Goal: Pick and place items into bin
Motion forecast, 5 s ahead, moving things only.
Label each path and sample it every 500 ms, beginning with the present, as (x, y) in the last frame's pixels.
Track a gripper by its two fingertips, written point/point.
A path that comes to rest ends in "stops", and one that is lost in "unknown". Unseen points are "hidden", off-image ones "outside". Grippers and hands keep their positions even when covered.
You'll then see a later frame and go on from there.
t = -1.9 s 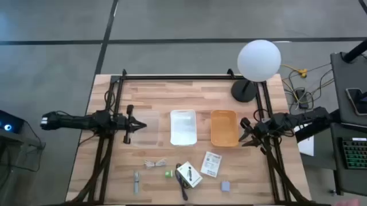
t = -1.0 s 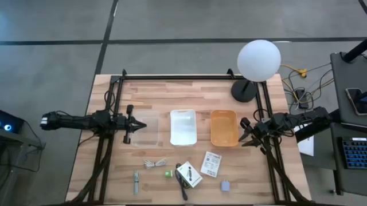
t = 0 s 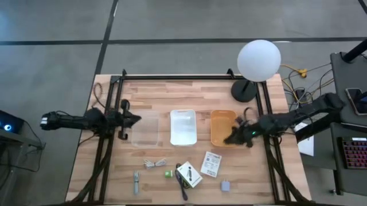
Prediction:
lavender charger: (225, 186) (225, 186) hidden hidden hidden hidden (174, 129) stops
white and green box: (189, 175) (189, 175) (189, 175) (189, 175) (189, 175) (189, 175) (189, 175) (189, 175) (189, 175) (190, 171) (194, 165)
white labelled packet: (211, 164) (211, 164) (211, 164) (211, 164) (211, 164) (211, 164) (211, 164) (211, 164) (211, 164) (212, 164) (218, 161)
robot's left gripper: (141, 117)/(141, 117) (117, 111)/(117, 111) (132, 120)/(132, 120) (132, 120)/(132, 120) (132, 120)/(132, 120) (135, 121)/(135, 121) (134, 121)/(134, 121) (135, 121)/(135, 121) (142, 133)/(142, 133) stops
robot's right gripper: (223, 144)/(222, 143) (212, 181)/(215, 179) (217, 186)/(229, 186) (220, 185)/(231, 185) (213, 182)/(220, 181) (184, 128)/(190, 127) (178, 126)/(188, 123) (204, 178)/(209, 165) (195, 190)/(197, 177) (188, 193)/(194, 181) (192, 177)/(197, 167)

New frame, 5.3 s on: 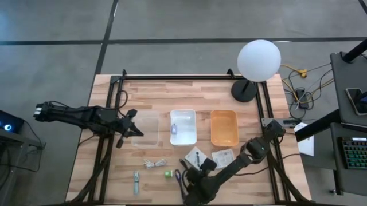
white and green box: (198, 159) (198, 160) (198, 161) (198, 162) (198, 163) (196, 163) (193, 162) (189, 161) (182, 162) (179, 161) (182, 163)
coiled black cable: (186, 171) (185, 171) (183, 172) (183, 172) (183, 172) (183, 172) (183, 172) (182, 173) (178, 174) stops
robot's left gripper: (144, 135)/(144, 135) (150, 139)/(150, 139) (154, 149)/(154, 149) (168, 164)/(168, 164) (191, 168)/(191, 168) (192, 165)/(192, 165) (187, 165)/(187, 165) (182, 163)/(182, 163) (177, 166)/(177, 166) (173, 162)/(173, 162) (183, 167)/(183, 167)
robot's right gripper: (196, 173)/(200, 167) (198, 175)/(200, 174) (196, 173)/(196, 173) (209, 165)/(209, 165) (208, 157)/(208, 157) (203, 160)/(204, 160) (203, 161)/(203, 160) (197, 164)/(198, 164) (195, 166)/(195, 165) (189, 168)/(190, 167) (189, 163)/(190, 161)

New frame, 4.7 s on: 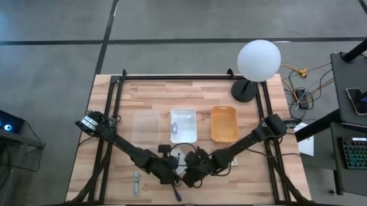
white and green box: (179, 160) (184, 164) (185, 169) (184, 167) stops
robot's left gripper: (176, 164)/(176, 164) (182, 170)/(182, 170) (173, 168)/(173, 168) (171, 170)/(171, 170) (176, 168)/(176, 168) (178, 165)/(178, 165) (178, 165)/(178, 165) (178, 165)/(178, 165) (179, 165)/(179, 165) (174, 161)/(175, 162) (173, 162)/(176, 166)
robot's right gripper: (184, 169)/(186, 166) (192, 163)/(194, 161) (194, 172)/(196, 170) (194, 168)/(196, 167) (191, 171)/(192, 170) (189, 175)/(190, 173) (196, 176)/(197, 174) (192, 165)/(193, 163) (196, 167)/(197, 165) stops

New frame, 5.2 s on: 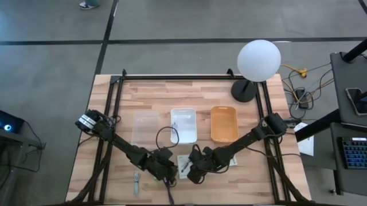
white and green box: (186, 167) (186, 166) (188, 165) (188, 165) (188, 166) (192, 169) (195, 171) (196, 172) (198, 171) (200, 171) (201, 170)
robot's left gripper: (175, 164)/(178, 167) (174, 164)/(177, 167) (174, 164)/(177, 166) (176, 165)/(179, 167) (182, 166)/(184, 168) (190, 165)/(192, 168) (189, 166)/(191, 169) (191, 168)/(193, 171) (193, 168)/(195, 173) stops
robot's right gripper: (193, 167)/(194, 165) (195, 167)/(196, 165) (197, 167)/(198, 165) (199, 169)/(200, 168) (199, 171)/(200, 169) (201, 176)/(202, 174) (200, 175)/(202, 173) (200, 175)/(202, 173) (200, 175)/(202, 173) (201, 176)/(202, 174) (204, 179)/(205, 177)

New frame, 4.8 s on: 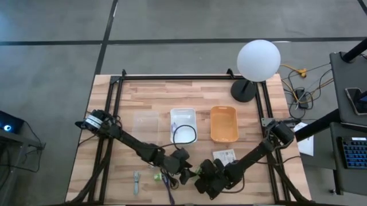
white and green box: (201, 171) (201, 170) (204, 174) (193, 170) (186, 167) (183, 167) (178, 167) (177, 171) stops
bundled purple cable: (169, 189) (169, 189) (169, 189) (169, 189) (169, 189) (169, 189) (169, 189) (166, 191) (163, 192) stops
robot's left gripper: (193, 166)/(197, 174) (194, 165)/(197, 173) (196, 168)/(199, 177) (193, 168)/(196, 177) (178, 163)/(181, 172) (175, 166)/(177, 172) (174, 166)/(174, 170) (175, 173)/(175, 174) (170, 176)/(170, 177) (172, 177)/(172, 178) (170, 172)/(171, 173)
robot's right gripper: (202, 177)/(203, 175) (204, 178)/(205, 177) (207, 176)/(208, 175) (200, 170)/(202, 169) (199, 170)/(200, 168) (194, 166)/(195, 165) (193, 166)/(194, 164) (189, 162)/(191, 160) (185, 170)/(187, 167) (179, 174)/(182, 170) (181, 171)/(184, 166)

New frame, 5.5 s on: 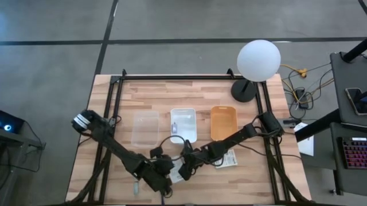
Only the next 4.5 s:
white and green box: (176, 171) (176, 171) (175, 171) (173, 170) (179, 167) (201, 155) (226, 134) (223, 123) stops
robot's left gripper: (174, 166)/(174, 167) (169, 169)/(169, 169) (167, 171)/(167, 172) (167, 171)/(167, 172) (170, 169)/(170, 169) (167, 158)/(167, 158) (168, 155)/(168, 155) (168, 155)/(168, 155) (170, 150)/(170, 150) (173, 151)/(173, 151)
robot's right gripper: (180, 170)/(184, 165) (180, 169)/(184, 165) (179, 170)/(183, 166) (172, 174)/(175, 170) (178, 173)/(180, 170) (194, 166)/(196, 166) (228, 132)/(230, 132) (220, 124)/(221, 124) (225, 124)/(232, 124) (234, 140)/(237, 136)

